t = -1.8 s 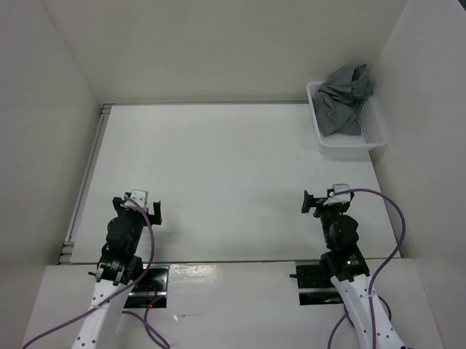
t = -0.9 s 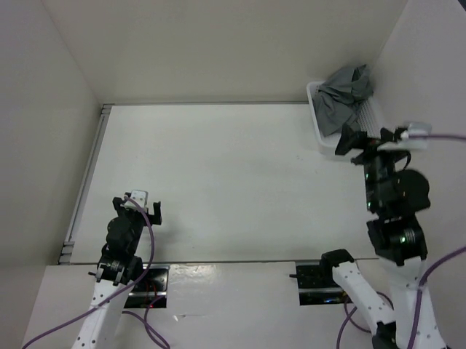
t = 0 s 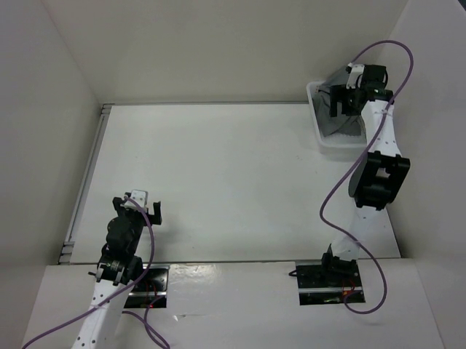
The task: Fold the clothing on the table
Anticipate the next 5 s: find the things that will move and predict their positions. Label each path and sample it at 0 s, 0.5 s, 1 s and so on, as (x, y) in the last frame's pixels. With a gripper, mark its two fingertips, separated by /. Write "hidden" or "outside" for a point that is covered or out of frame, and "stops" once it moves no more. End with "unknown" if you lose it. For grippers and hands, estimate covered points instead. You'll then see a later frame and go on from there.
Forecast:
grey pleated skirt: (341, 102) (341, 102) (341, 102) (340, 104) (317, 116) (287, 153) (267, 194) stops
robot's left gripper: (134, 198)/(159, 201) (134, 198)/(159, 201) (134, 198)/(159, 201) (134, 198)/(159, 201) (134, 198)/(159, 201) (134, 198)/(159, 201) (134, 198)/(159, 201) (134, 198)/(159, 201) (132, 195)/(158, 198) (91, 122)/(126, 126) (91, 179)/(124, 182)
robot's right gripper: (330, 114)/(353, 112) (322, 115)/(342, 112) (319, 122)/(338, 119) (331, 120)/(331, 120) (347, 57)/(347, 57) (282, 150)/(300, 135) (291, 185)/(312, 172) (308, 179)/(332, 168) (315, 177)/(340, 168) (278, 159)/(295, 144) (232, 182)/(238, 165)

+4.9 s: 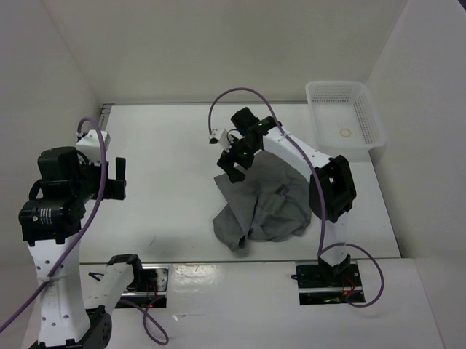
grey pleated skirt: (267, 194) (265, 193) (262, 192) (260, 191) (256, 178) (251, 165) (250, 161) stops
robot's left gripper: (92, 177)/(125, 181) (89, 184)/(122, 186) (87, 185)/(120, 185) (85, 186)/(118, 186) (86, 186)/(119, 186) (101, 181)/(130, 185) (140, 170)/(160, 170) (171, 141)/(187, 142) (176, 144)/(190, 144) (184, 142)/(192, 141) (189, 145)/(189, 145)
robot's right gripper: (233, 181)/(240, 163) (229, 184)/(231, 167) (225, 187)/(223, 170) (217, 176)/(217, 176) (215, 136)/(215, 136) (243, 123)/(263, 118) (271, 137)/(294, 125) (307, 161)/(330, 153) (312, 158)/(335, 152) (311, 159)/(334, 152) (287, 151)/(306, 142)

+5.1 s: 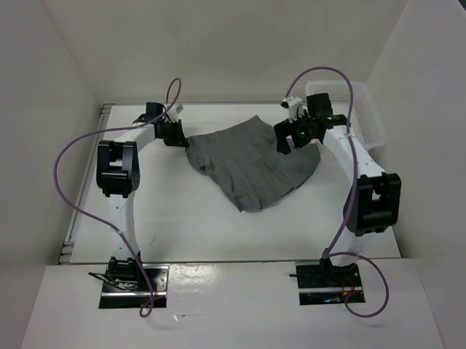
grey pleated skirt: (253, 161) (256, 163) (257, 164) (257, 164) (257, 164) (257, 165) (257, 166) (257, 167) (256, 170) (251, 161) (234, 133)
robot's left gripper: (188, 146)/(188, 146) (191, 151)/(191, 151) (193, 154)/(193, 154) (193, 155)/(193, 155) (193, 155)/(193, 155) (194, 156)/(194, 156) (194, 157)/(194, 157) (194, 158)/(194, 158) (194, 159)/(194, 159) (191, 155)/(191, 155) (163, 82)/(163, 82)
robot's right gripper: (278, 149)/(296, 139) (259, 129)/(272, 120) (253, 117)/(265, 109) (252, 125)/(262, 118) (251, 123)/(261, 116) (248, 123)/(248, 123) (243, 127)/(257, 116) (243, 129)/(257, 118) (251, 129)/(257, 125) (256, 127)/(256, 127) (271, 69)/(271, 69)

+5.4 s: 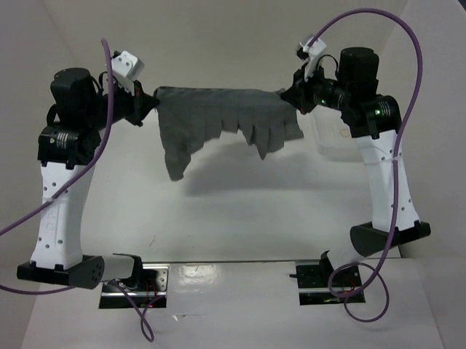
grey pleated skirt: (224, 120) (234, 182) (228, 151) (231, 167) (235, 196) (231, 199) (227, 203) stops
robot's left gripper: (156, 99)/(156, 99) (157, 138)/(157, 138) (160, 121)/(160, 121) (152, 149)/(152, 149) (159, 162)/(159, 162) (177, 155)/(177, 155) (159, 131)/(177, 138) (114, 131)/(141, 135) (120, 168)/(143, 169) (115, 176)/(139, 175) (100, 176)/(126, 173)
robot's right gripper: (284, 94)/(284, 94) (287, 121)/(287, 121) (282, 107)/(282, 107) (285, 127)/(285, 127) (282, 148)/(282, 148) (272, 151)/(272, 151) (275, 132)/(290, 126) (283, 134)/(306, 121) (251, 185)/(266, 169) (242, 188)/(259, 177) (221, 180)/(238, 168)

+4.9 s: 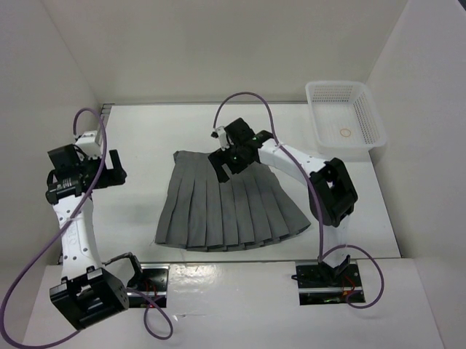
grey pleated skirt: (226, 203) (226, 203) (228, 201) (229, 199) (236, 192) (242, 188) stops
robot's left gripper: (100, 176)/(126, 173) (103, 177)/(128, 174) (103, 177)/(128, 174) (105, 177)/(130, 174) (106, 177)/(130, 174) (118, 176)/(141, 175) (165, 149)/(181, 153) (180, 148)/(192, 151) (183, 146)/(191, 148) (188, 146)/(193, 147) (195, 146)/(195, 146)
robot's right gripper: (220, 180)/(237, 168) (227, 189)/(245, 178) (234, 190)/(251, 177) (235, 187)/(253, 174) (243, 179)/(262, 168) (247, 176)/(266, 166) (277, 155)/(299, 150) (291, 155)/(313, 151) (290, 157)/(312, 153) (289, 157)/(309, 153) (277, 140)/(294, 137)

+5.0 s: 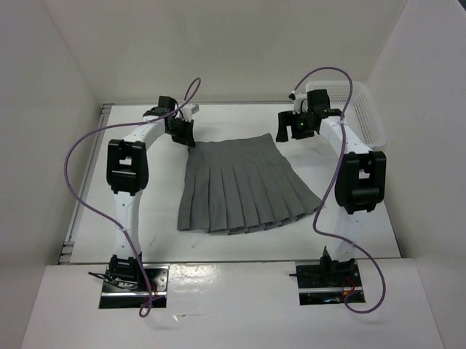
grey pleated skirt: (243, 187) (244, 187) (245, 188) (246, 188) (246, 189) (246, 186) (247, 167) (251, 154) (262, 174) (265, 197) (256, 202)
robot's left gripper: (195, 146)/(195, 146) (197, 146)/(197, 146) (198, 146)/(198, 146) (198, 146)/(198, 146) (200, 147)/(200, 147) (201, 145)/(201, 145) (201, 103)/(201, 103) (205, 115)/(205, 115) (239, 135)/(239, 135) (203, 167)/(203, 167) (186, 154)/(186, 154)
robot's right gripper: (277, 140)/(294, 137) (273, 144)/(283, 143) (272, 135)/(281, 133) (271, 138)/(280, 137) (271, 138)/(277, 137) (275, 139)/(275, 139) (281, 99)/(281, 99) (279, 122)/(279, 122) (281, 134)/(281, 134) (286, 142)/(286, 142) (281, 144)/(281, 144)

